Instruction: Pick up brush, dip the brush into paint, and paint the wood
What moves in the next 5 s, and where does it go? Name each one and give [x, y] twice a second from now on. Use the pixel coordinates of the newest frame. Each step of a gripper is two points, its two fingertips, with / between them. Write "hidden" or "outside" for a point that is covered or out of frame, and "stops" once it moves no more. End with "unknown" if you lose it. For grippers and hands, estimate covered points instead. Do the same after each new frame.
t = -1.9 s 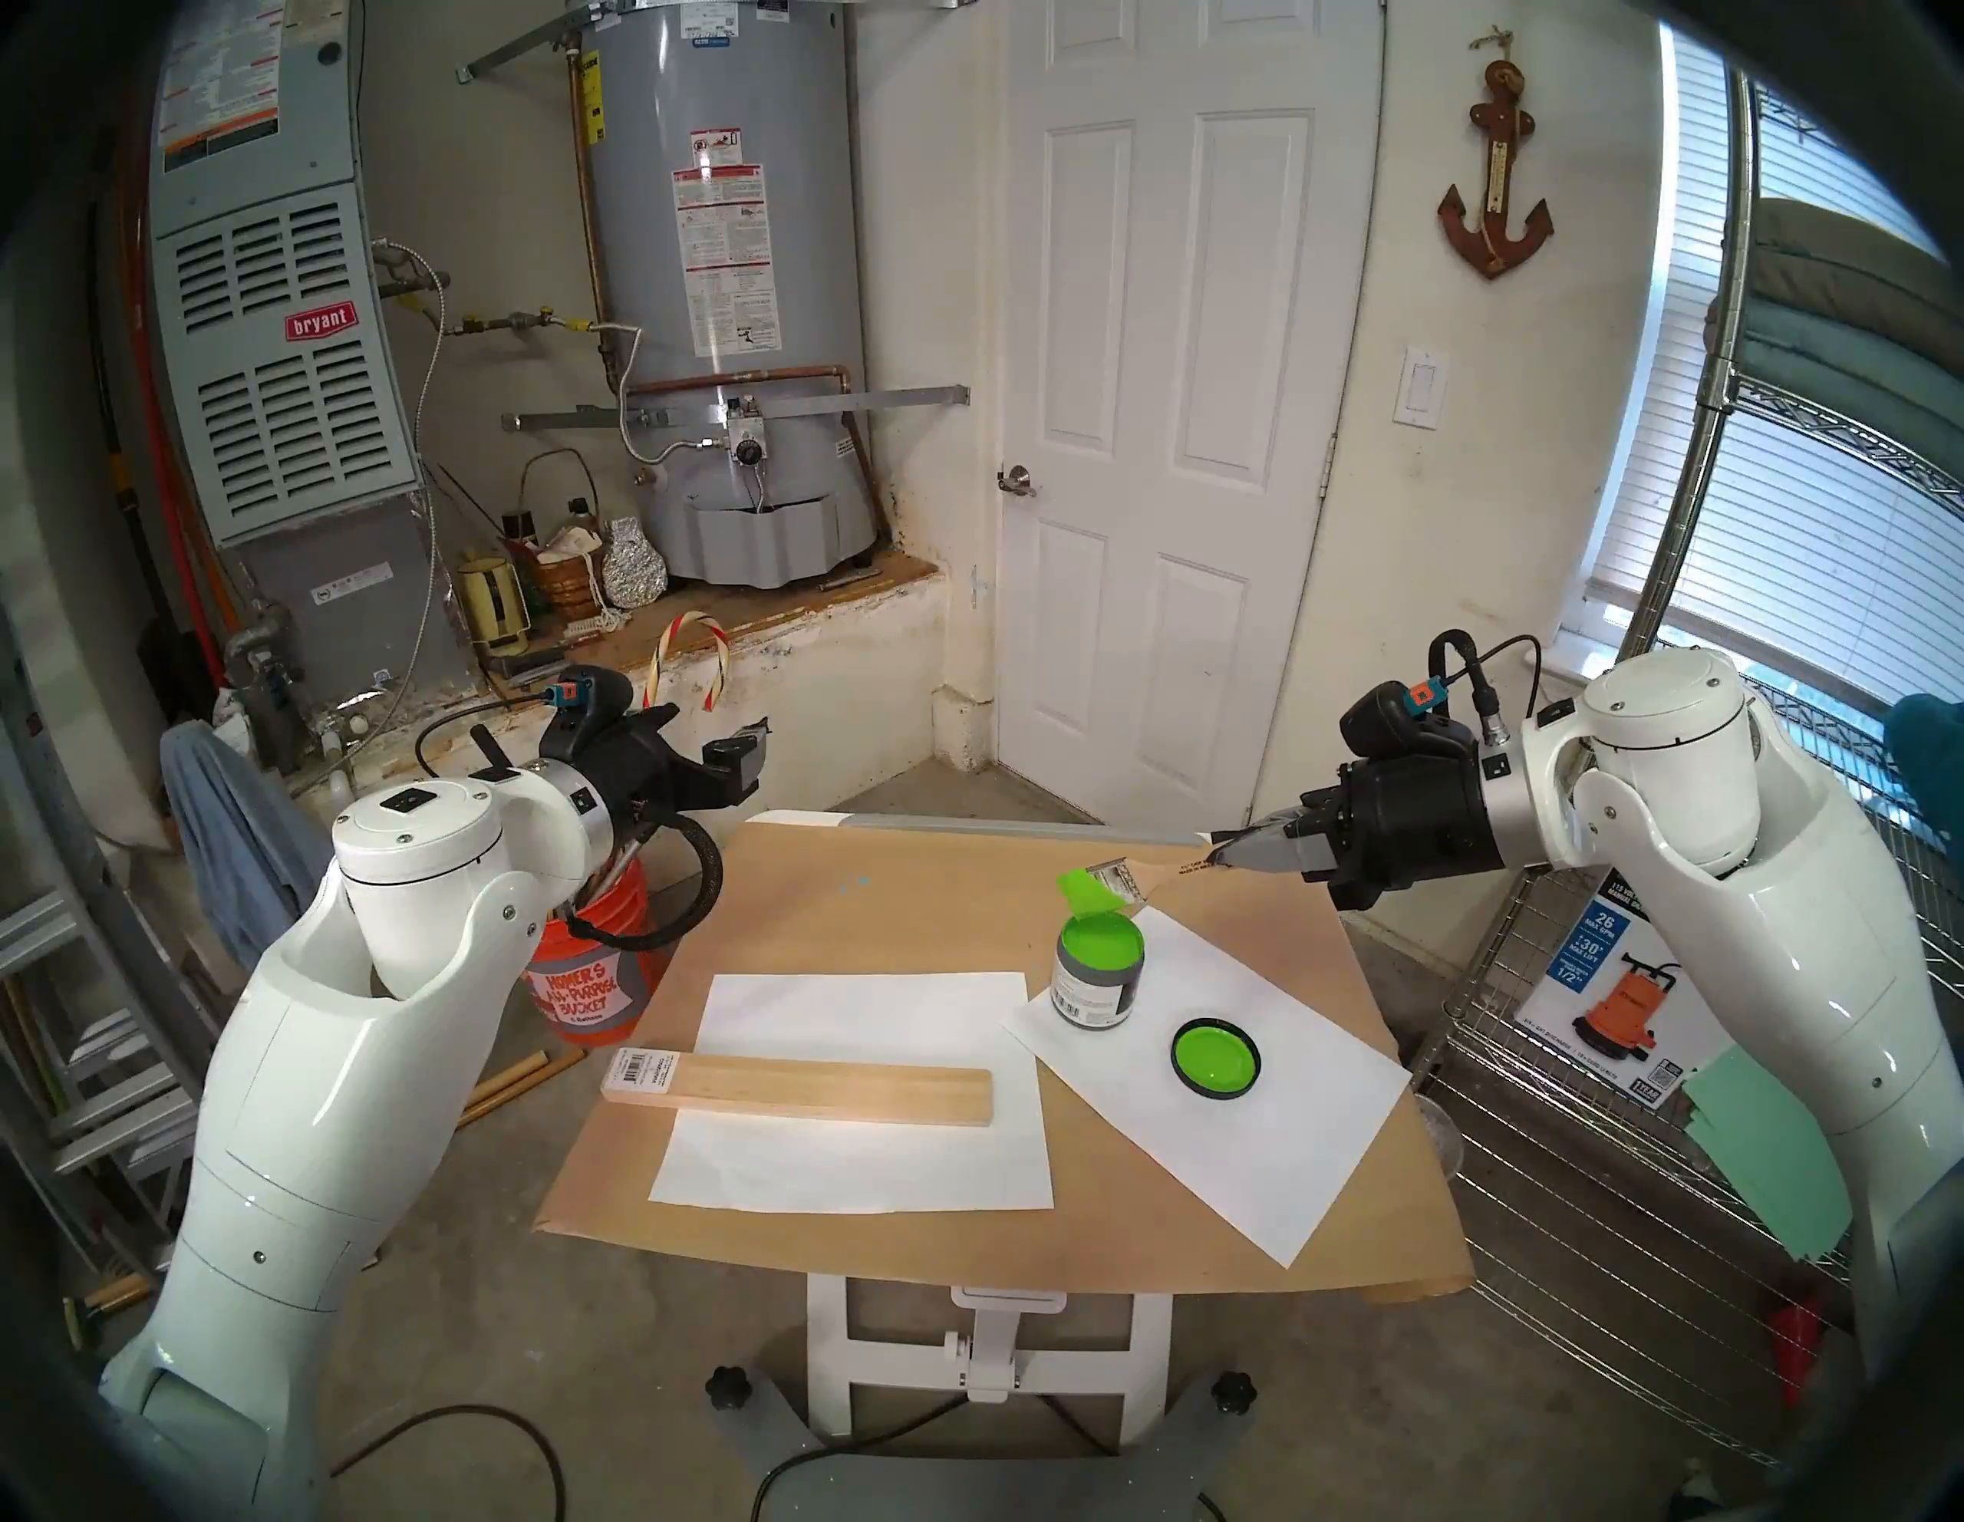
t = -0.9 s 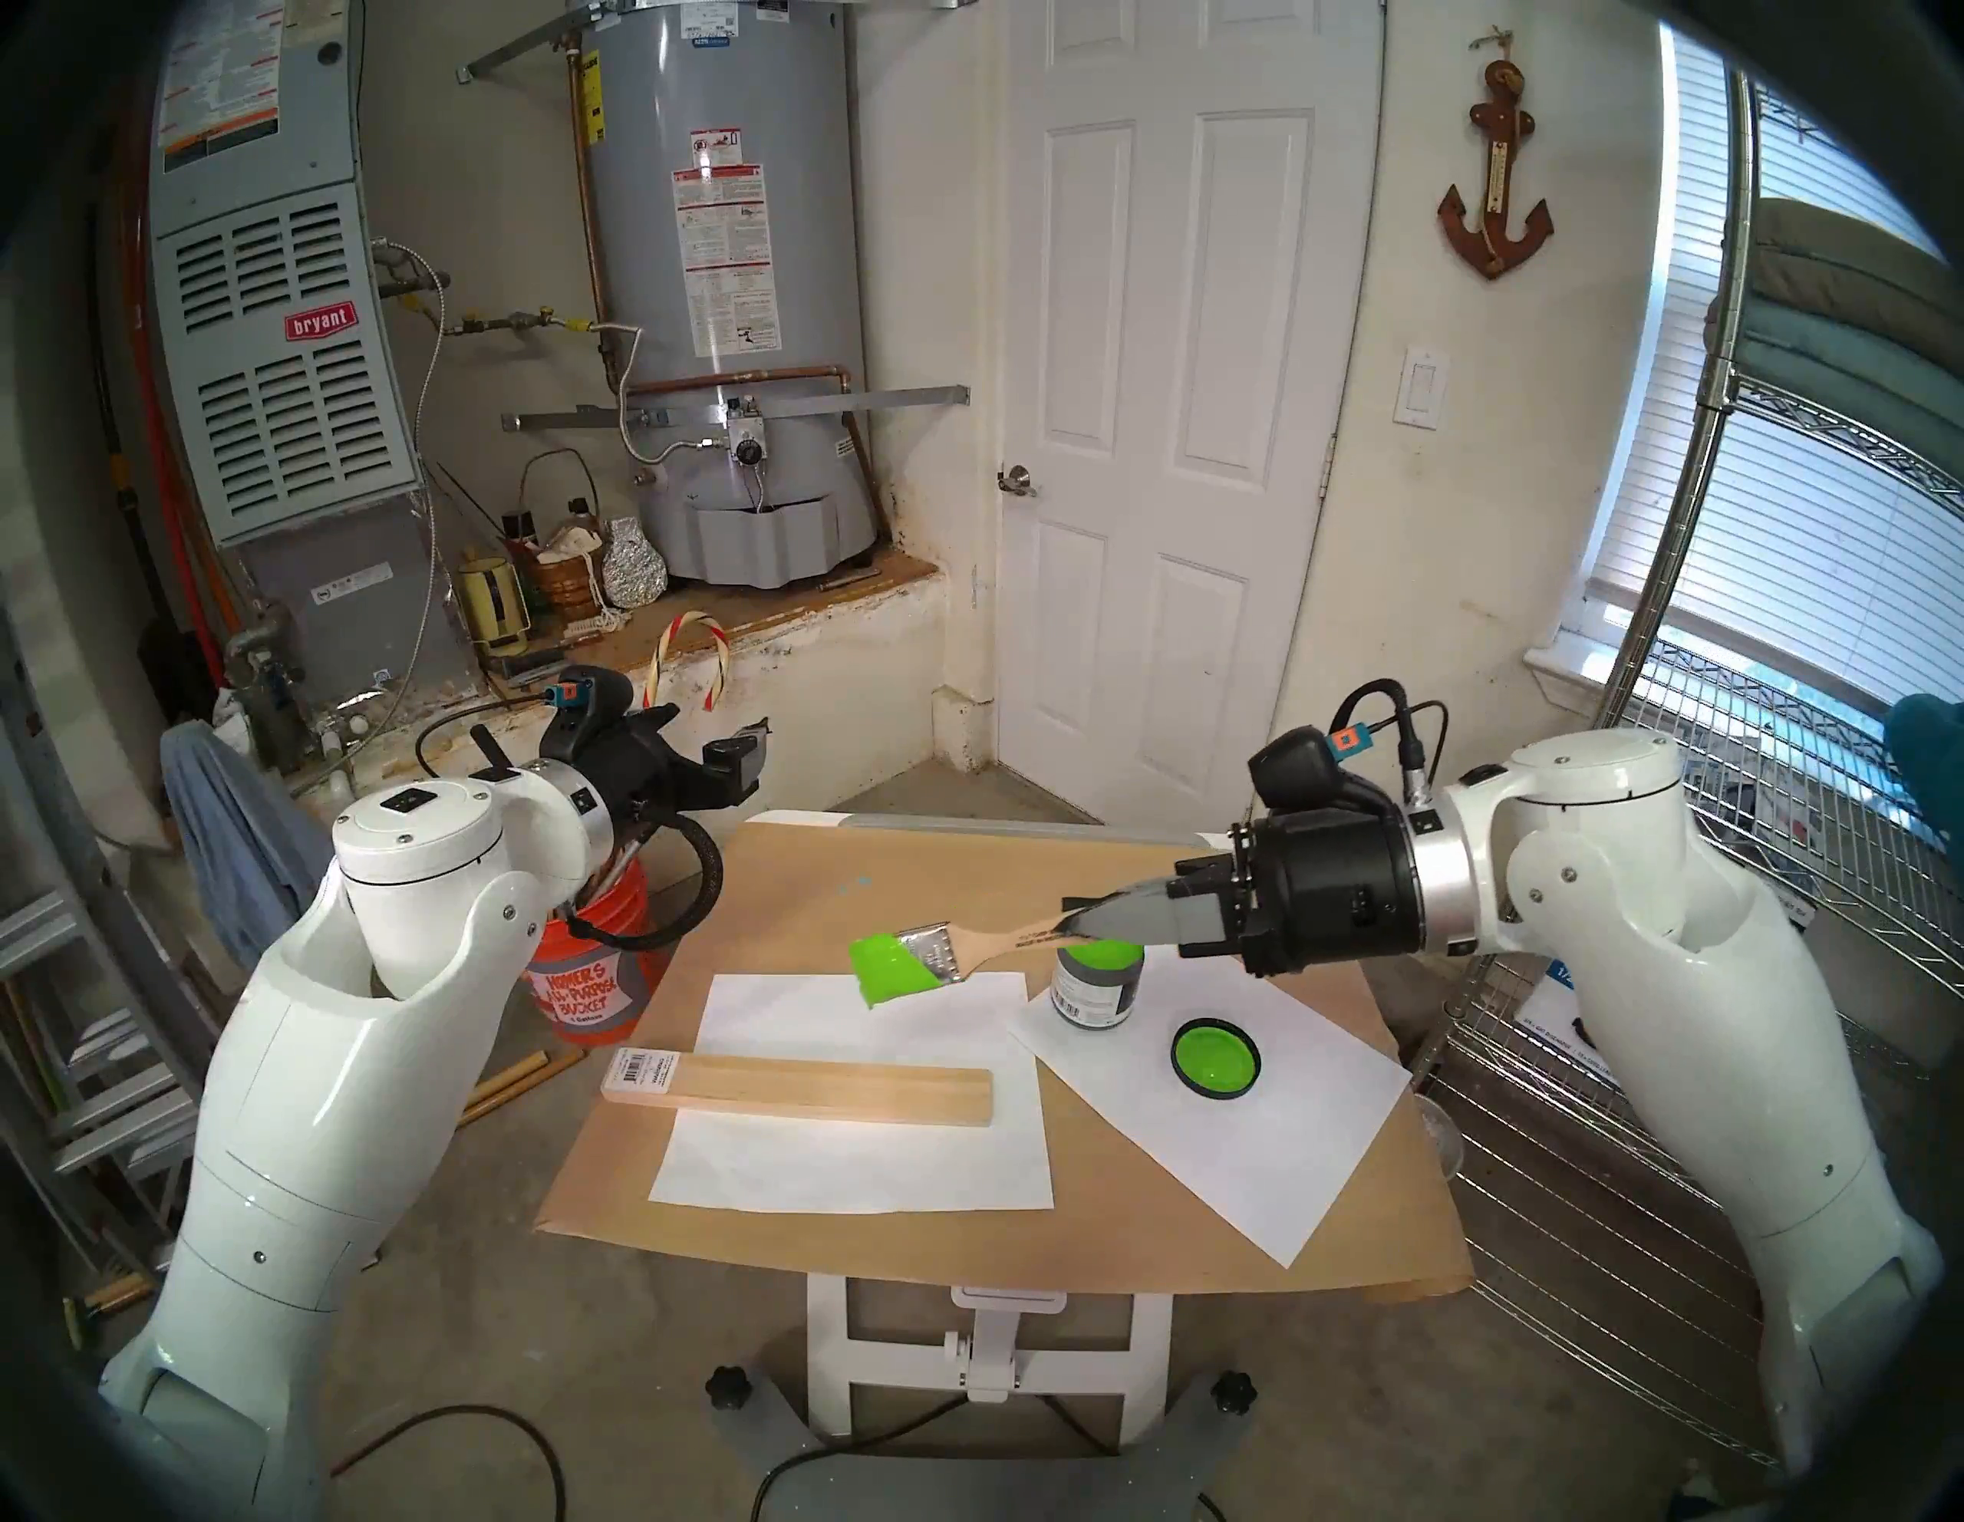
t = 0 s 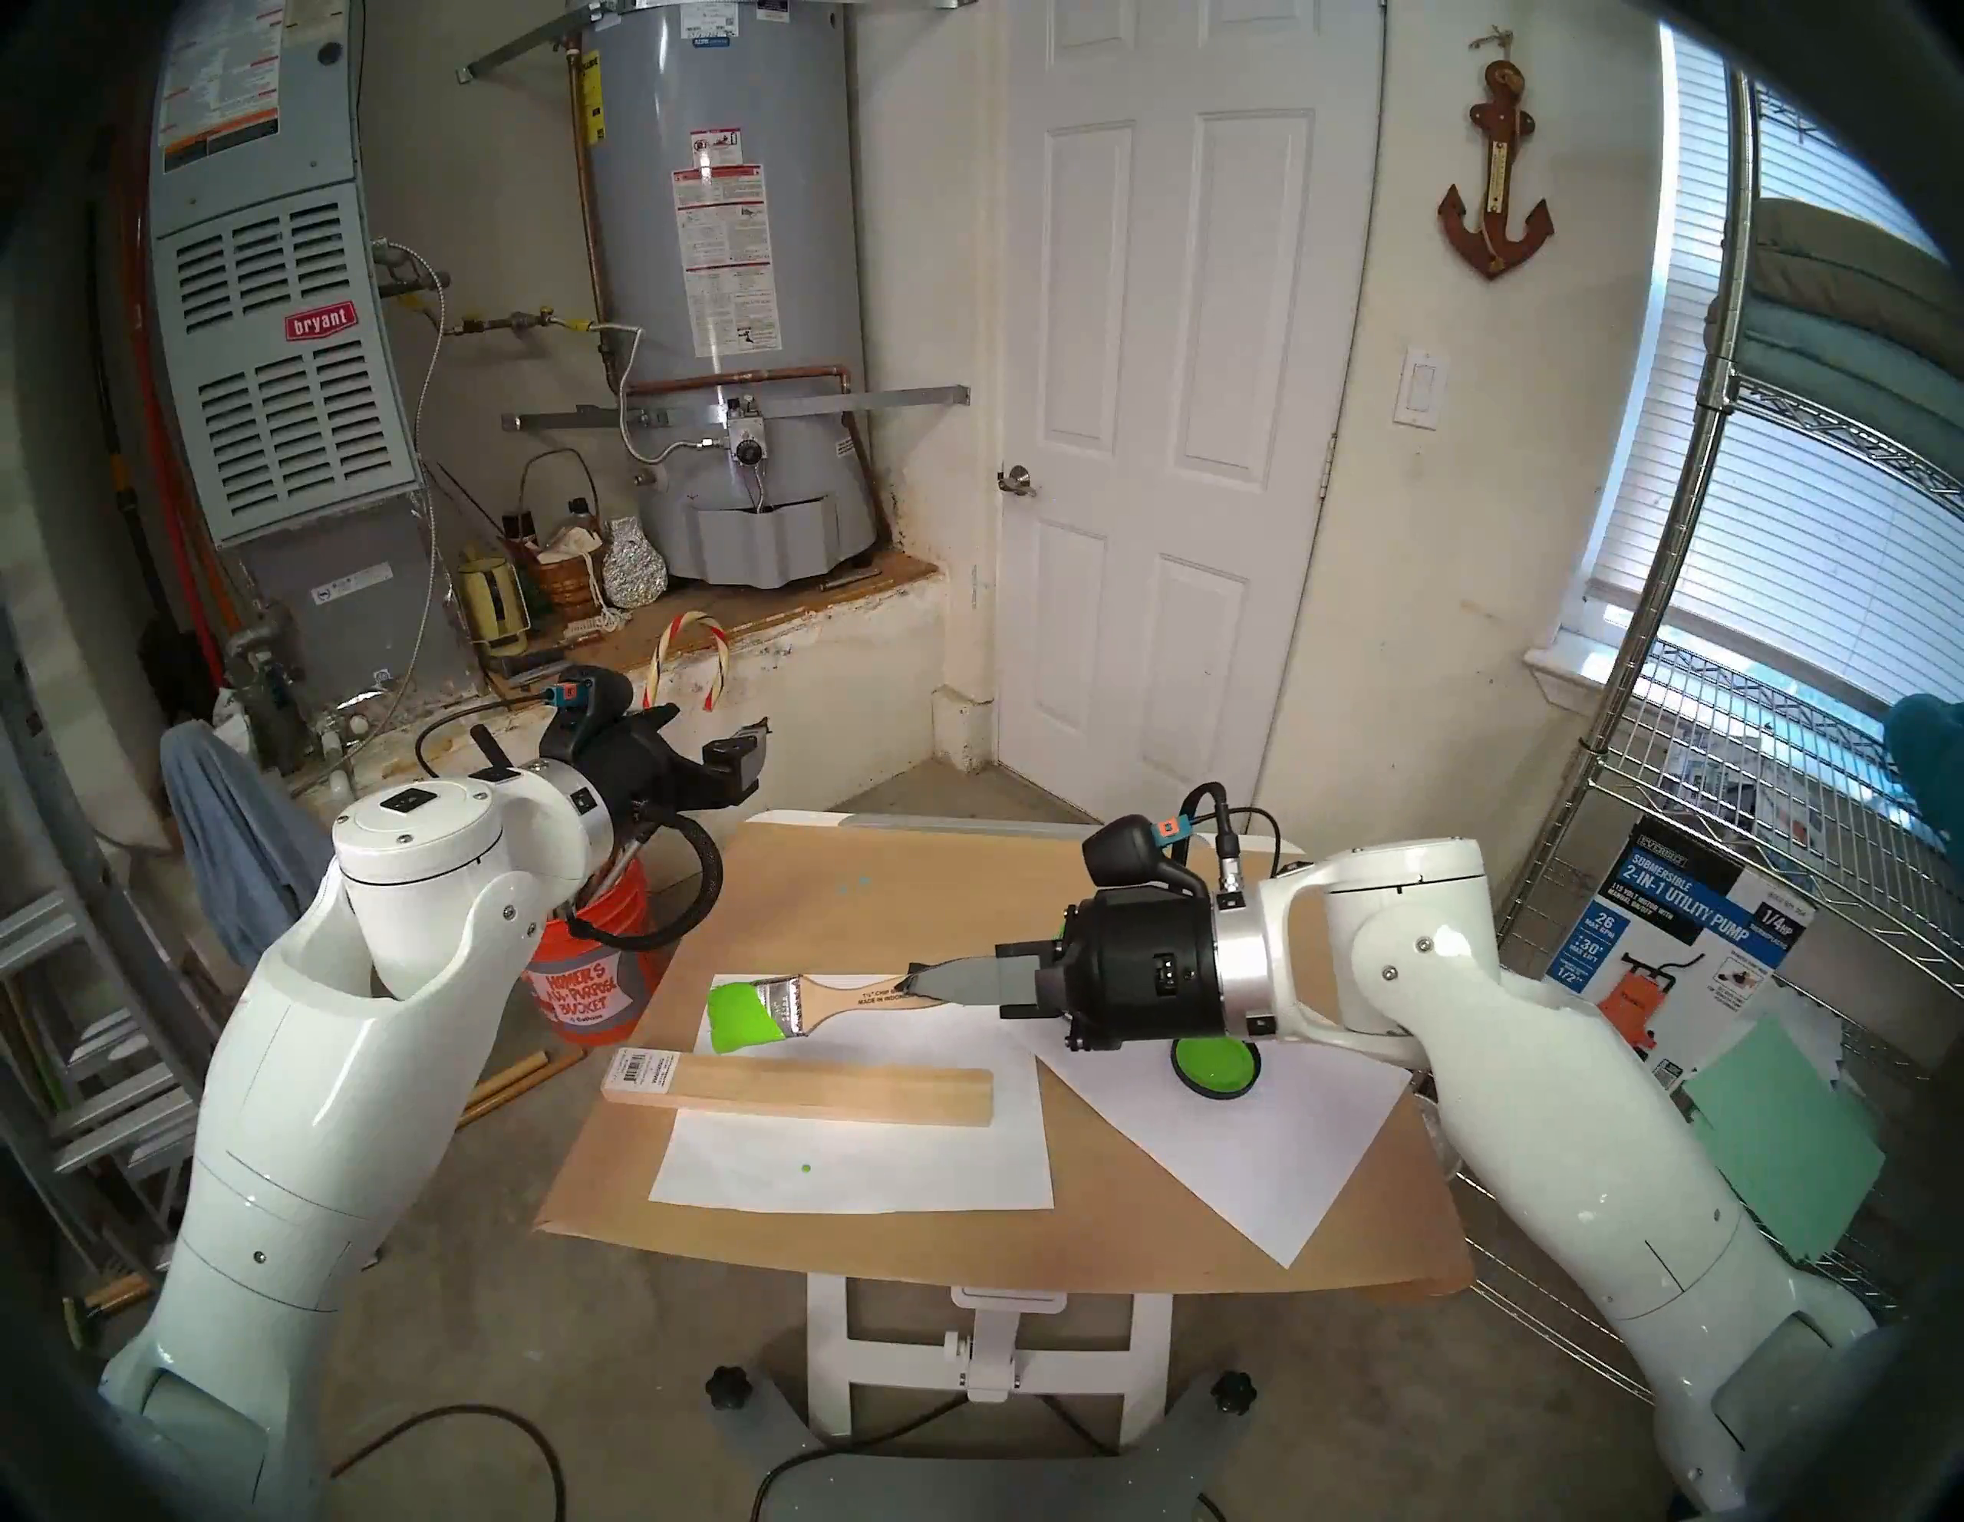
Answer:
wooden-handled paintbrush: [813, 1003] [792, 1034] [773, 1052] [766, 1065] [758, 1072] [753, 1069] [753, 1065] [757, 1064] [763, 1072] [769, 1064] [775, 1057]
robot's right gripper: [925, 980]/[923, 981] [896, 1010]/[894, 1010] [875, 1025]/[873, 1025] [858, 1047]/[856, 1046] [852, 1049]/[850, 1048] [838, 1044]/[836, 1044] [842, 1040]/[839, 1039] [843, 1036]/[840, 1035] [845, 1049]/[843, 1048] [851, 1041]/[848, 1041] [857, 1035]/[855, 1033]

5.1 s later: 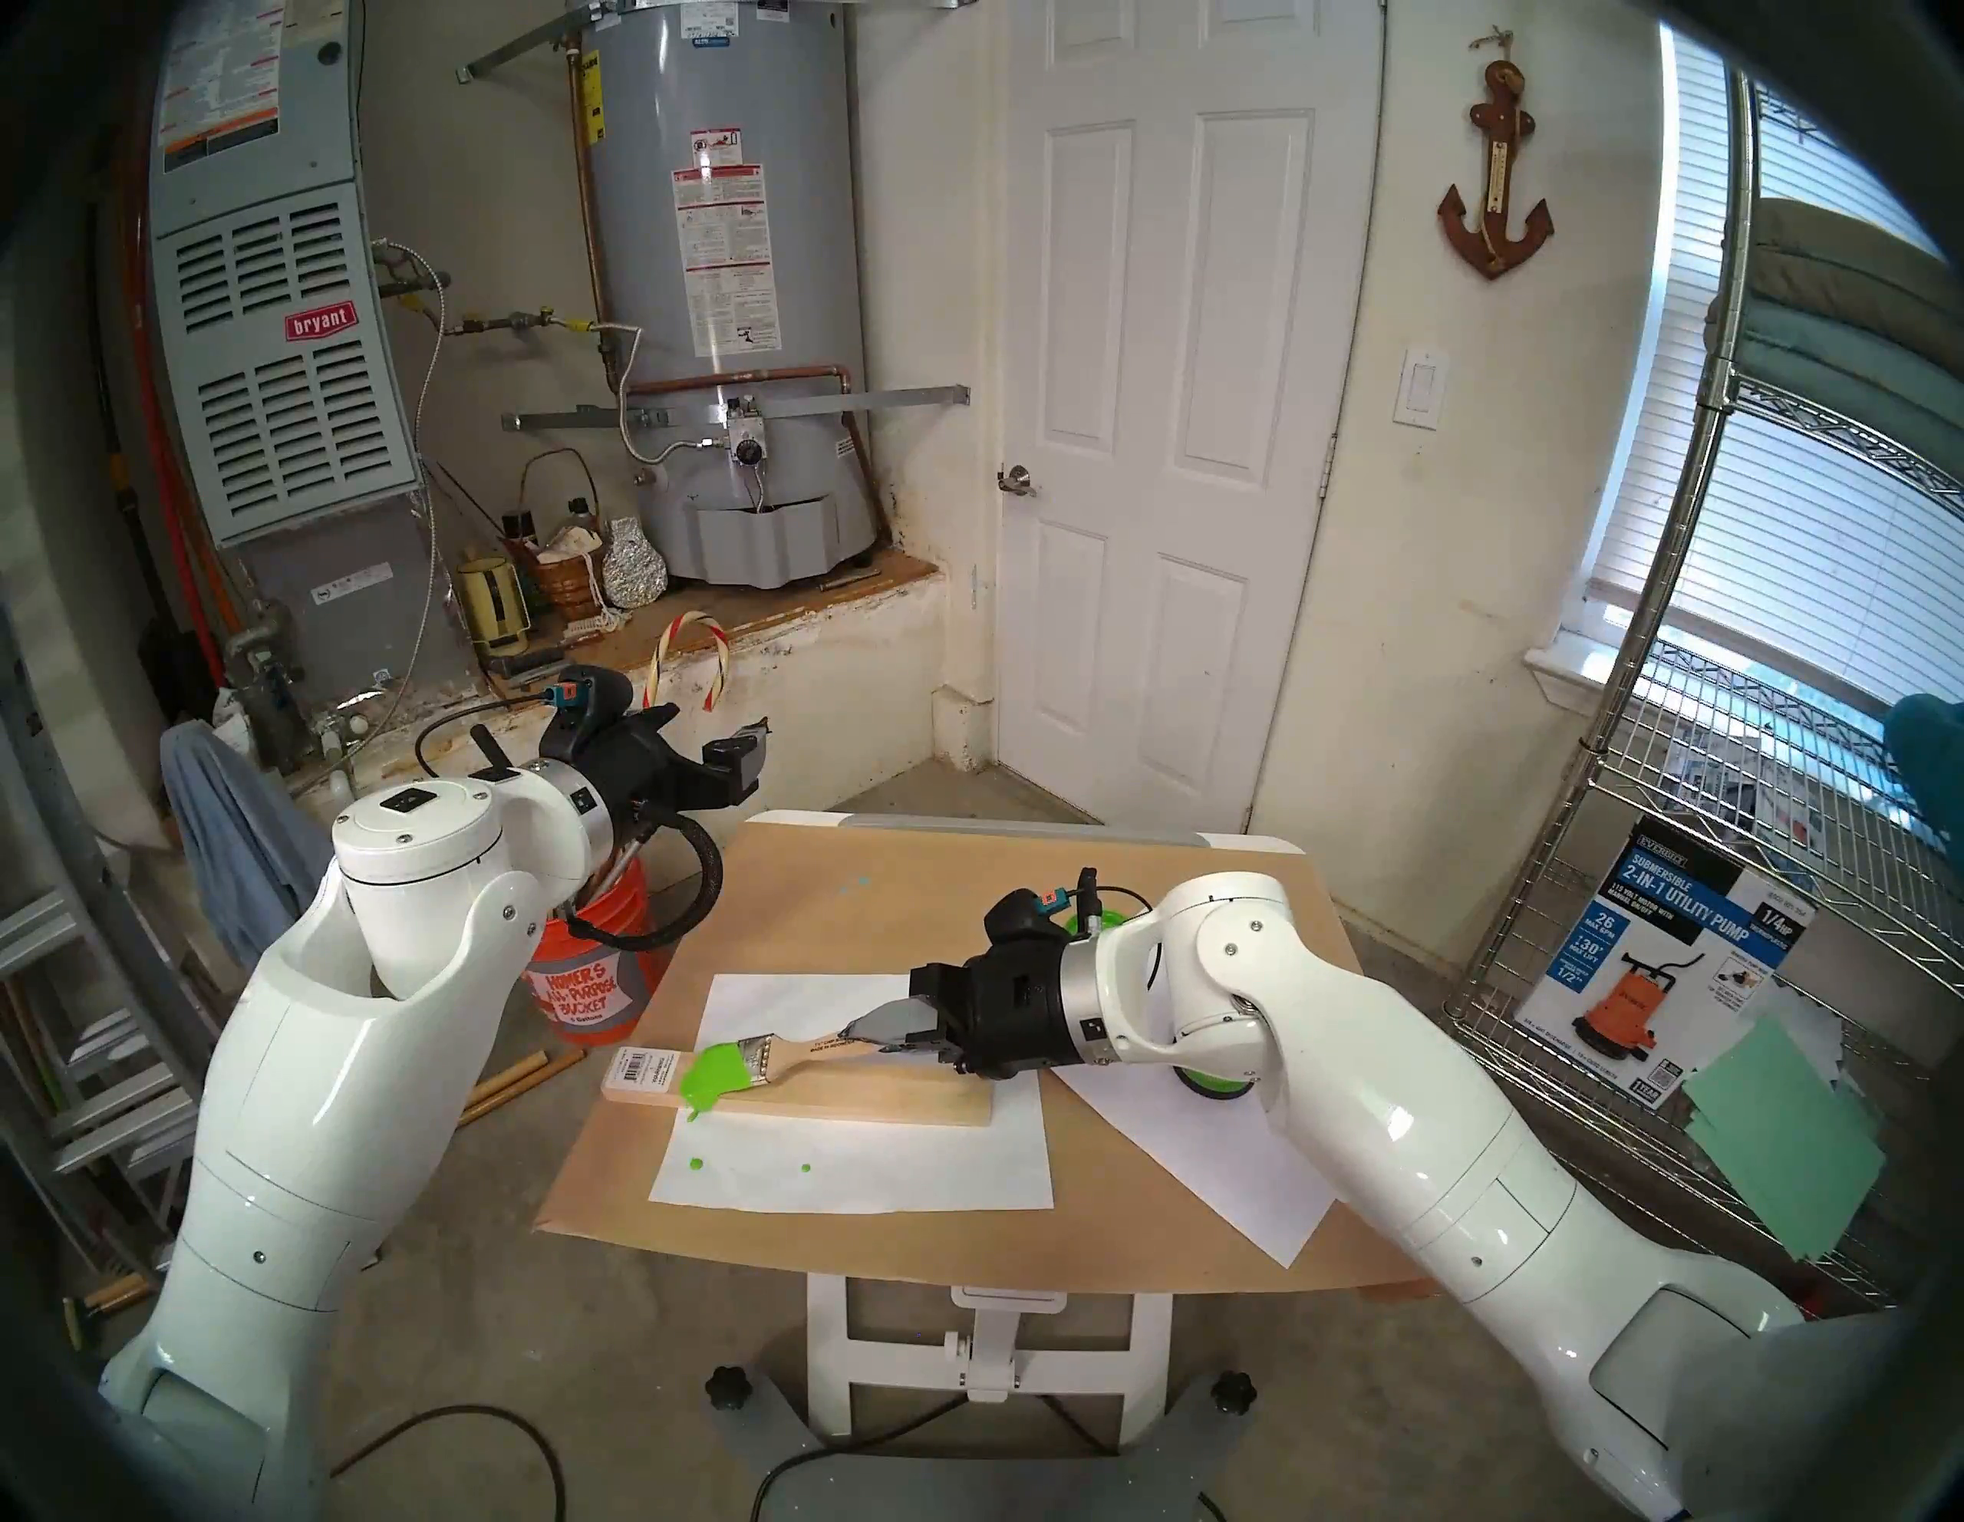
wooden-handled paintbrush: [776, 1056] [798, 1060] [814, 1064] [832, 1068] [859, 1075] [888, 1081] [911, 1083] [933, 1080] [954, 1083] [975, 1086] [999, 1090]
robot's right gripper: [858, 1035]/[856, 1033] [880, 1038]/[878, 1037] [896, 1050]/[894, 1049] [914, 1057]/[912, 1056] [941, 1065]/[938, 1064] [977, 1073]/[974, 1072] [998, 1074]/[995, 1074] [1019, 1071]/[1017, 1070] [1042, 1079]/[1040, 1078] [1061, 1086]/[1059, 1085] [1086, 1093]/[1084, 1092]

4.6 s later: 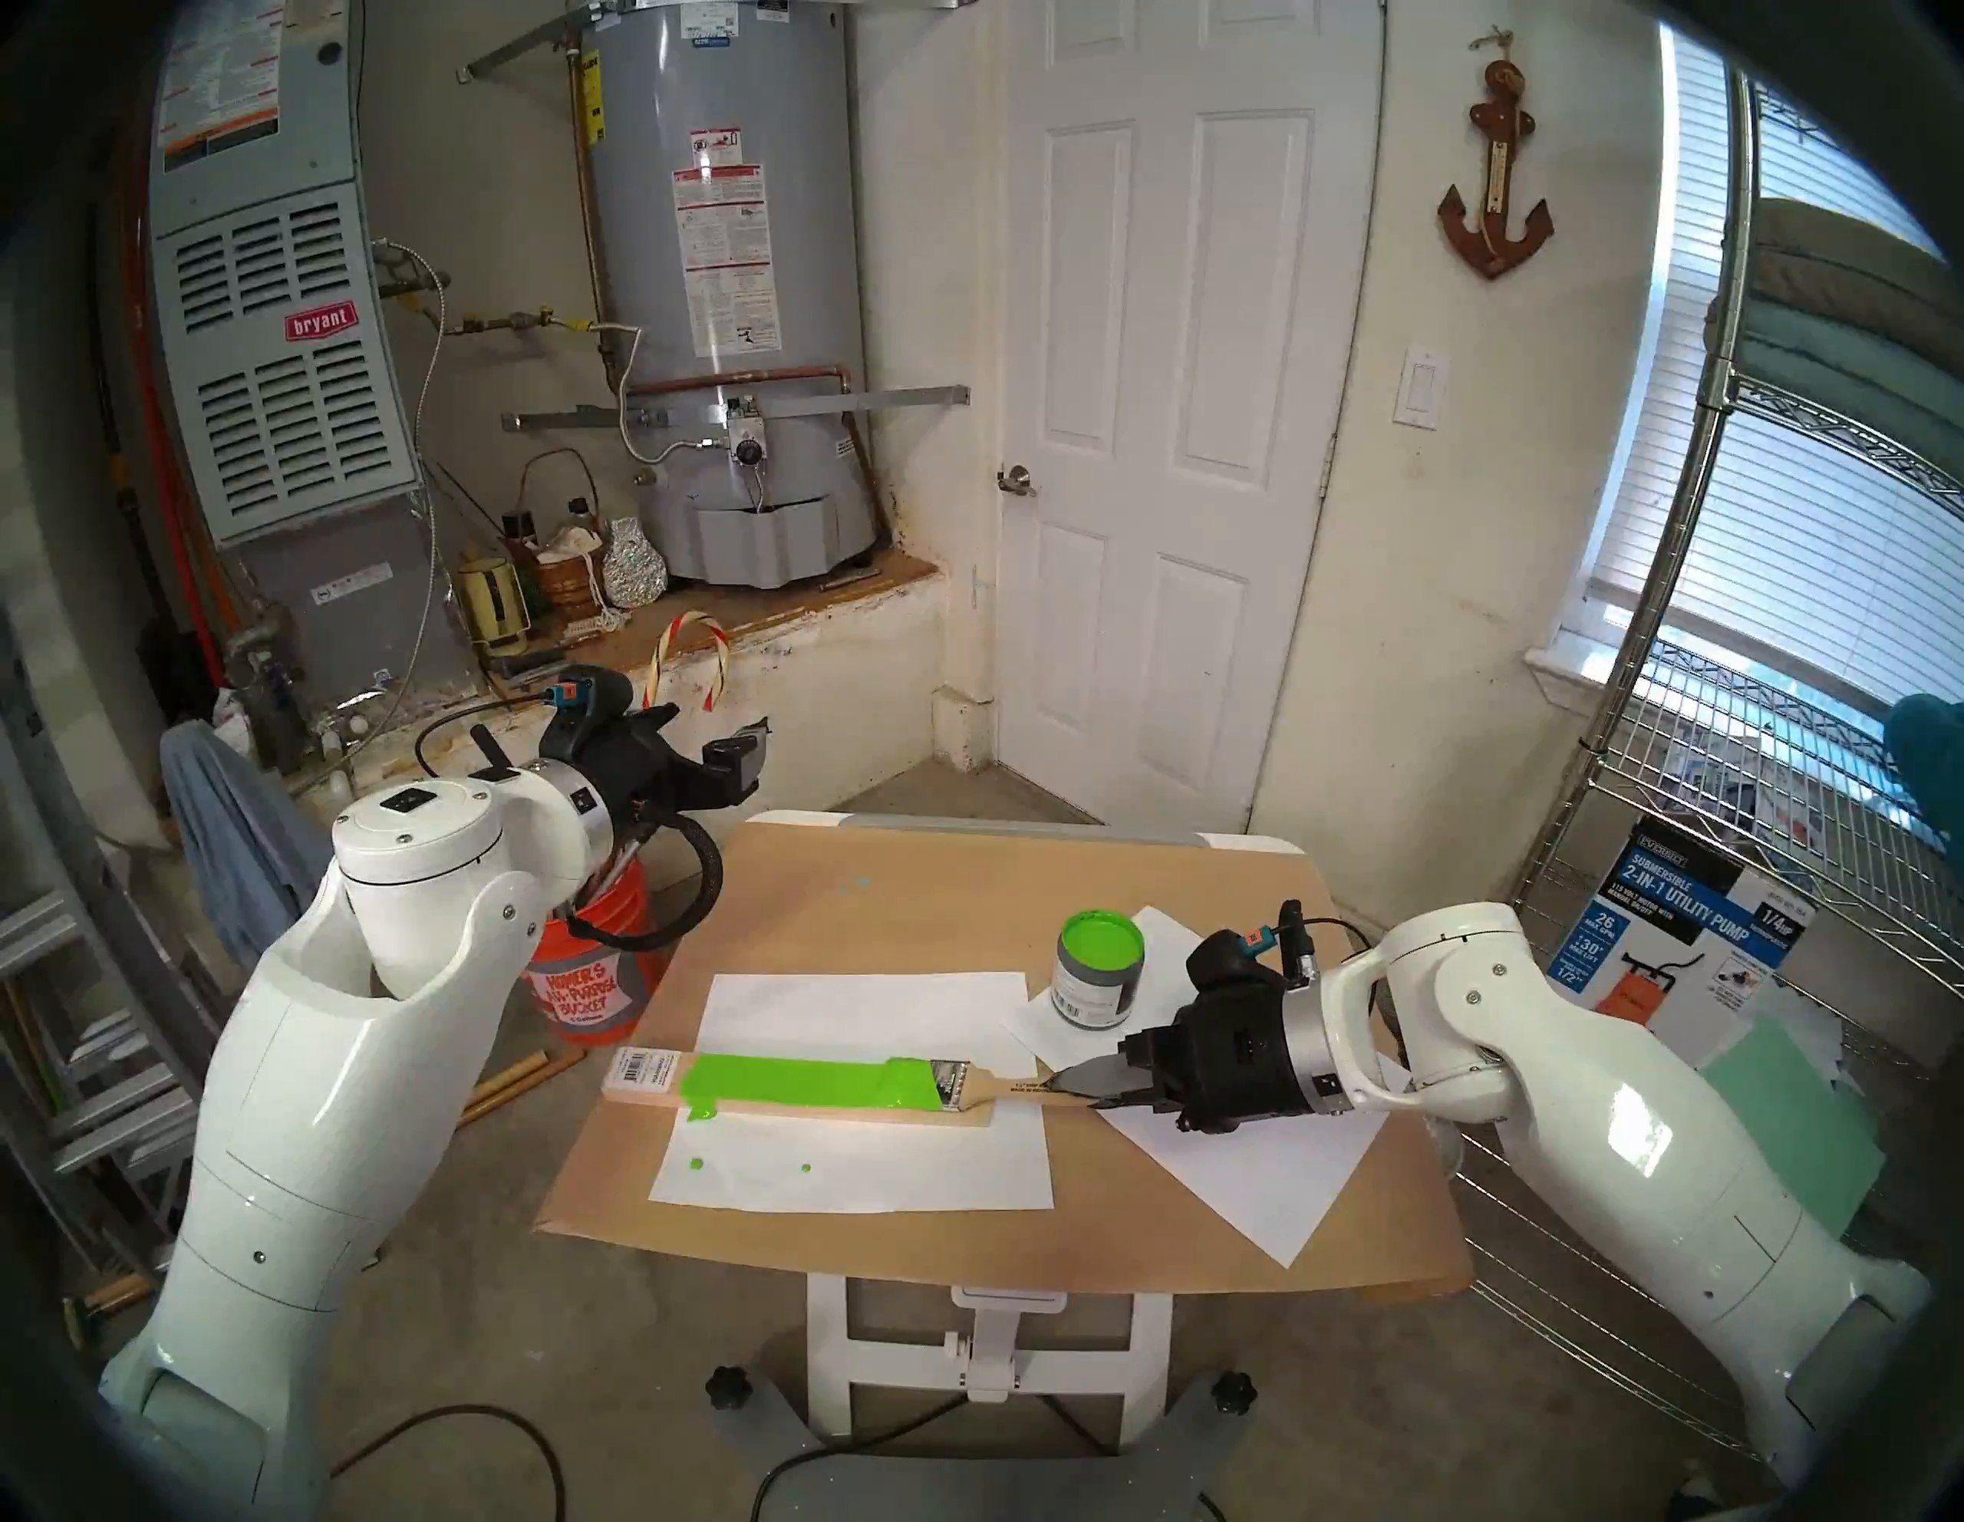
wooden-handled paintbrush: [979, 1086] [1004, 1091] [1028, 1096] [1042, 1096] [1034, 1080] [985, 1080] [875, 1083] [820, 1068] [784, 1064] [782, 1063] [797, 1070]
robot's right gripper: [1066, 1088]/[1063, 1087] [1091, 1095]/[1089, 1094] [1115, 1106]/[1113, 1106] [1132, 1107]/[1130, 1106] [1121, 1084]/[1119, 1083] [1075, 1084]/[1074, 1083] [966, 1092]/[964, 1092] [892, 1064]/[890, 1063] [863, 1064]/[861, 1063] stops

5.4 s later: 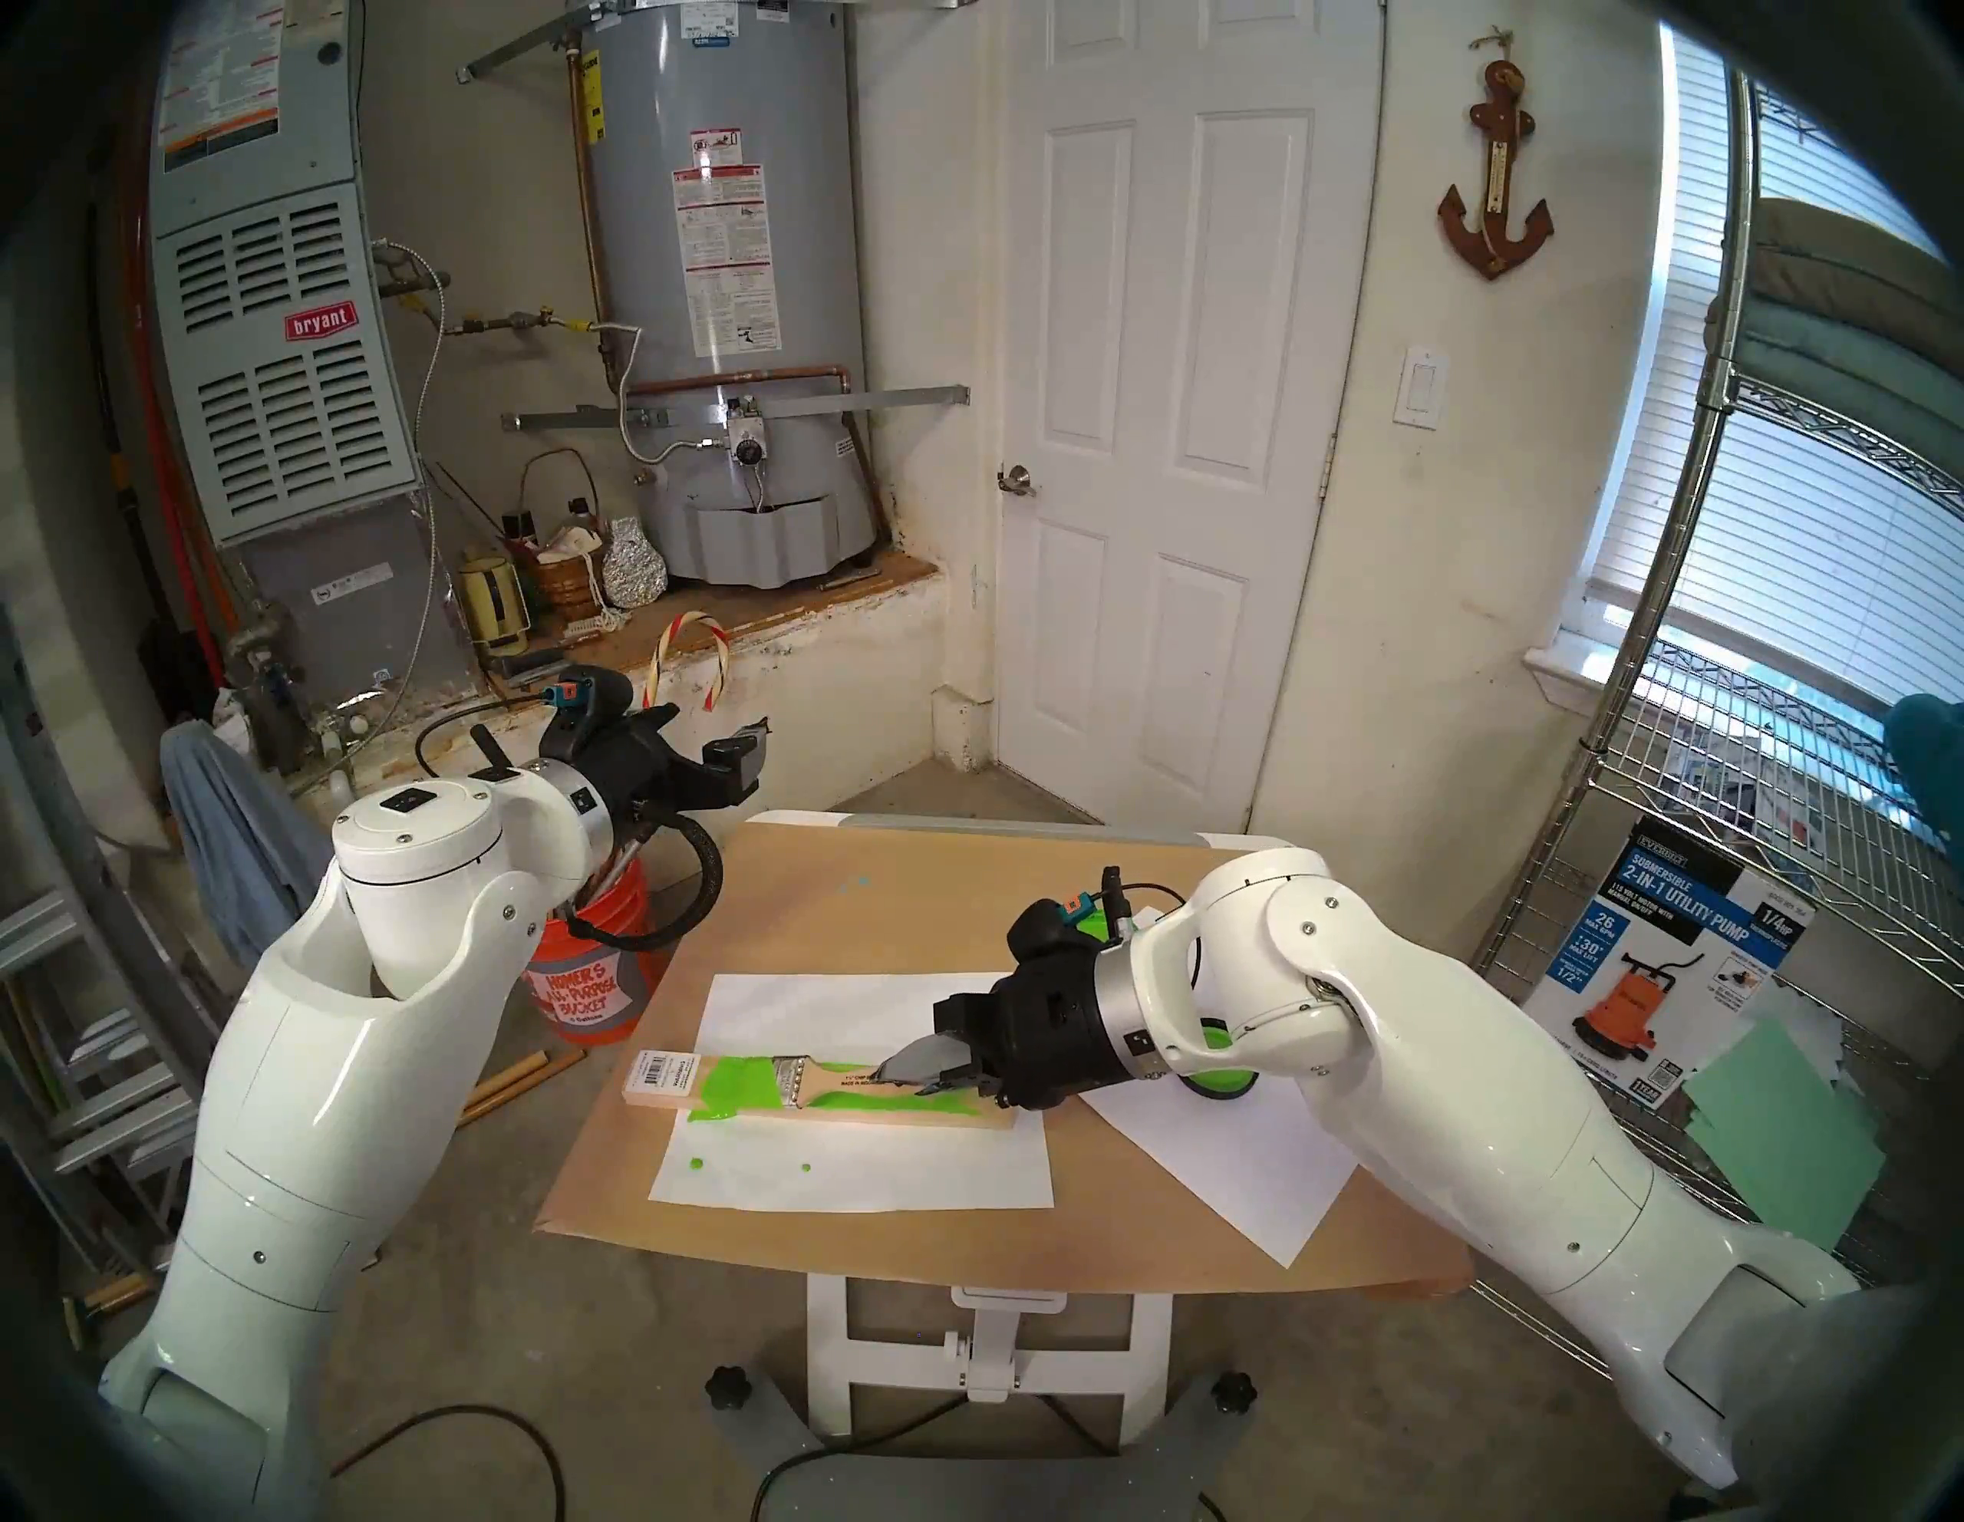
wooden-handled paintbrush: [816, 1077] [840, 1080] [863, 1083] [884, 1081] [914, 1084] [941, 1086] [961, 1083] [963, 1065] [976, 1064] [984, 1077] [993, 1092]
robot's right gripper: [893, 1077]/[890, 1076] [901, 1080]/[898, 1079] [938, 1077]/[935, 1076] [963, 1081]/[960, 1080] [992, 1085]/[990, 1085] [1021, 1092]/[1019, 1091] [1044, 1095]/[1042, 1095] [1038, 1073]/[1036, 1072] [1051, 1063]/[1048, 1062] [1059, 1079]/[1057, 1078] [1068, 1099]/[1066, 1098]

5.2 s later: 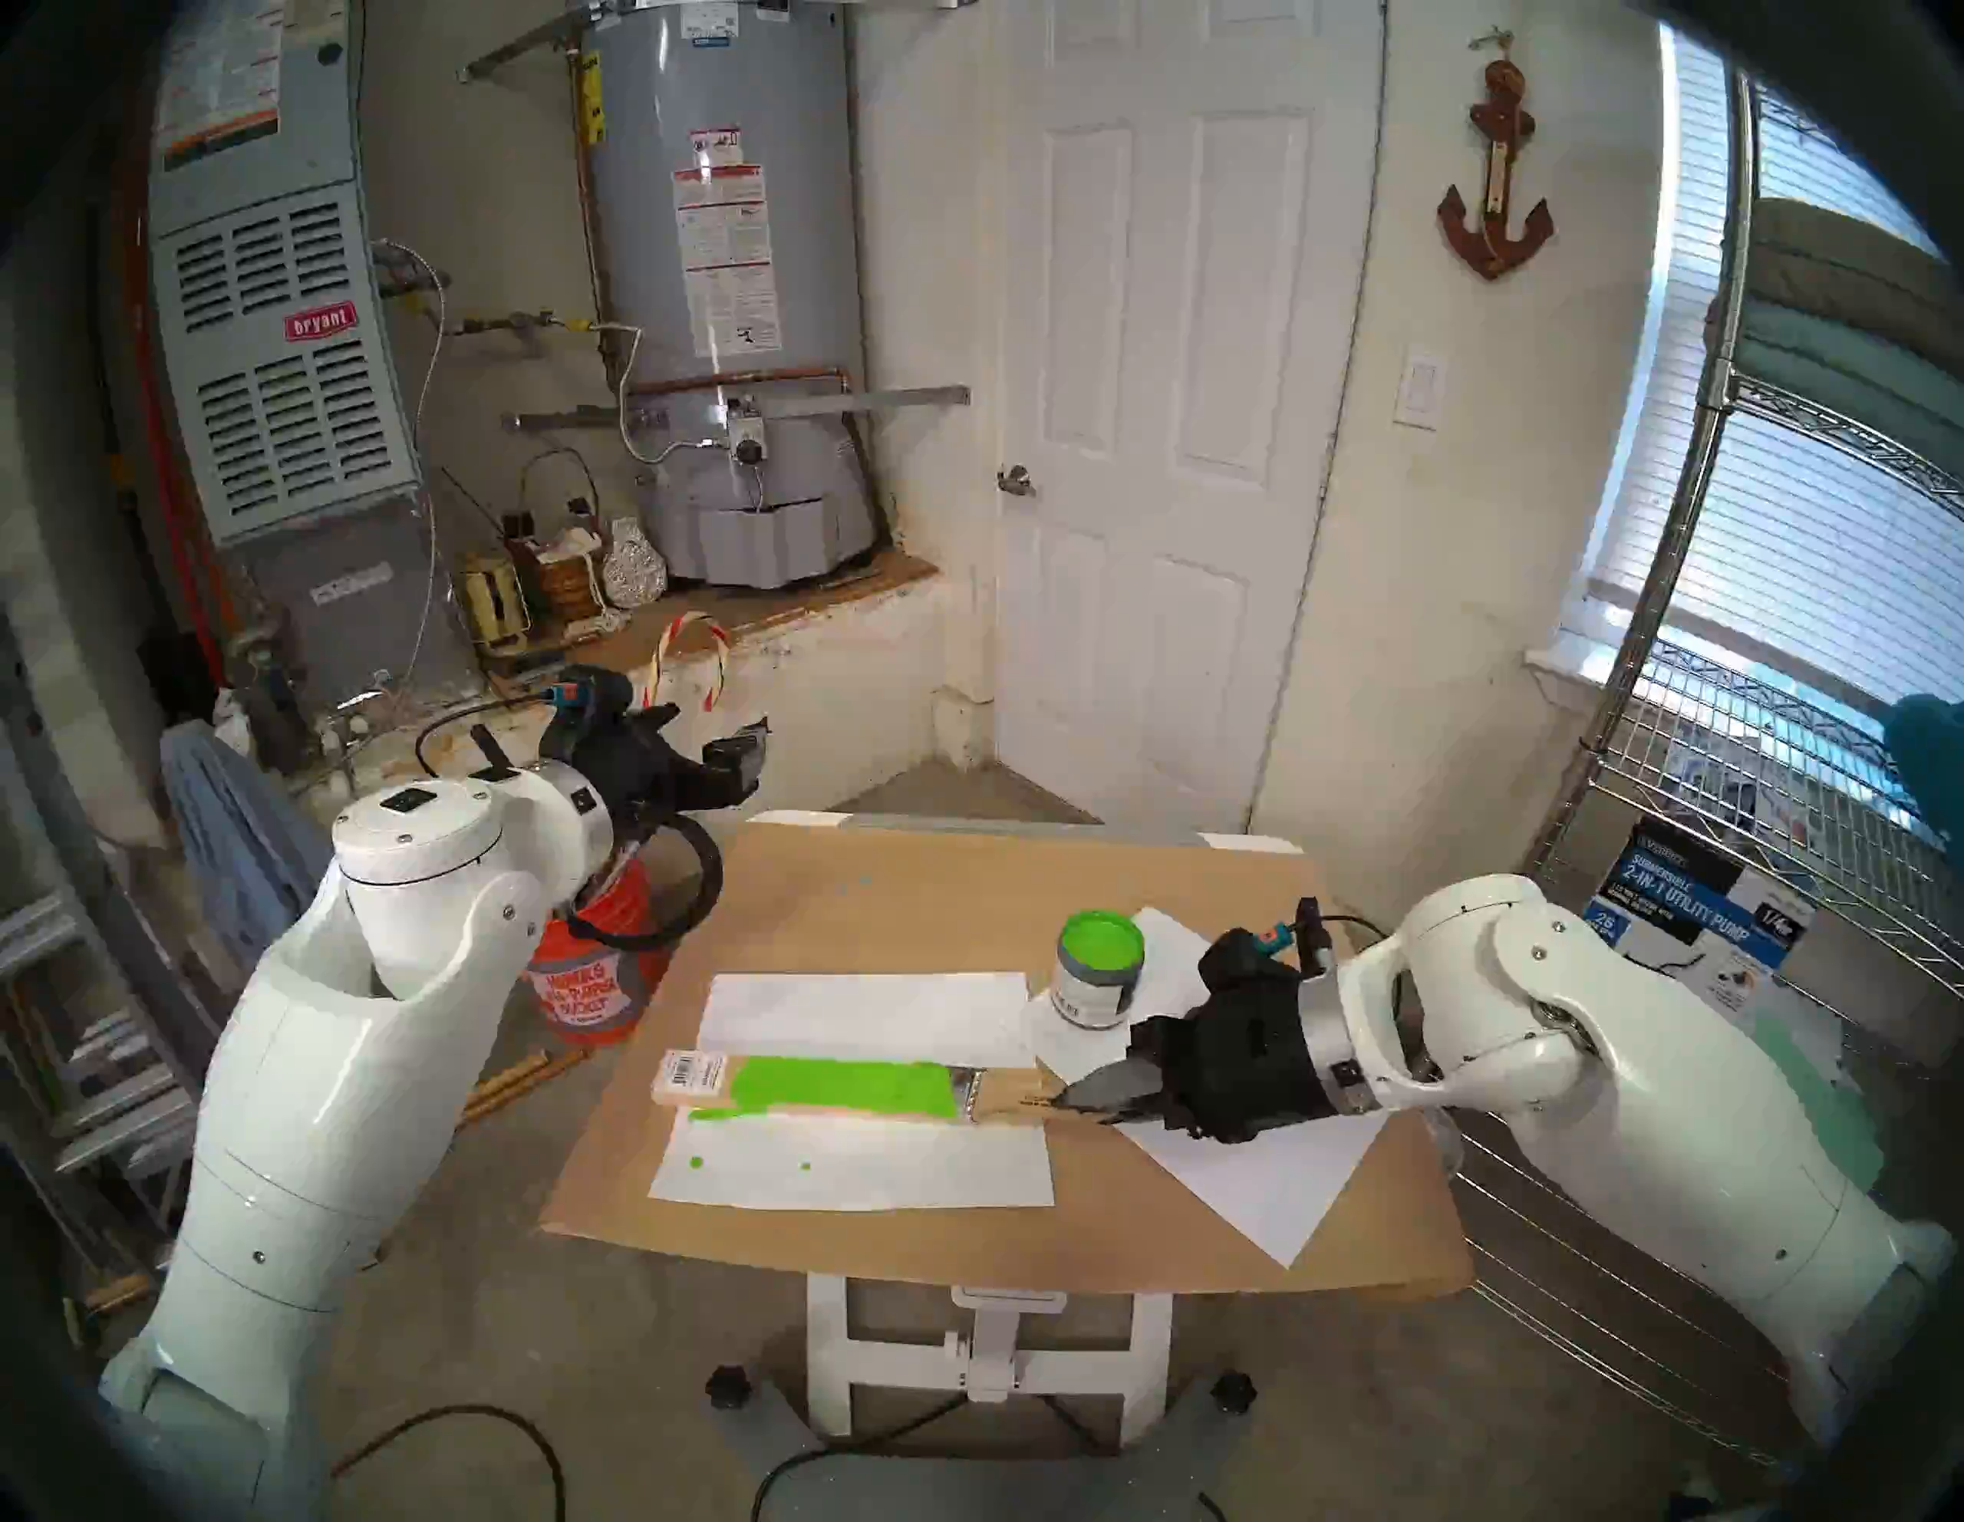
wooden-handled paintbrush: [997, 1099] [1003, 1099] [1021, 1099] [1038, 1100] [1056, 1102] [1073, 1105] [1083, 1105] [1095, 1106] [1106, 1107] [1117, 1108] [1113, 1043]
robot's right gripper: [1072, 1103]/[1070, 1101] [1081, 1105]/[1079, 1104] [1098, 1106]/[1096, 1105] [1117, 1109]/[1115, 1108] [1135, 1113]/[1133, 1112] [1155, 1115]/[1153, 1114] [1167, 1116]/[1164, 1114] [1179, 1115]/[1177, 1114] [1190, 1115]/[1188, 1114] [1199, 1116]/[1196, 1115] [1196, 1076]/[1194, 1075]

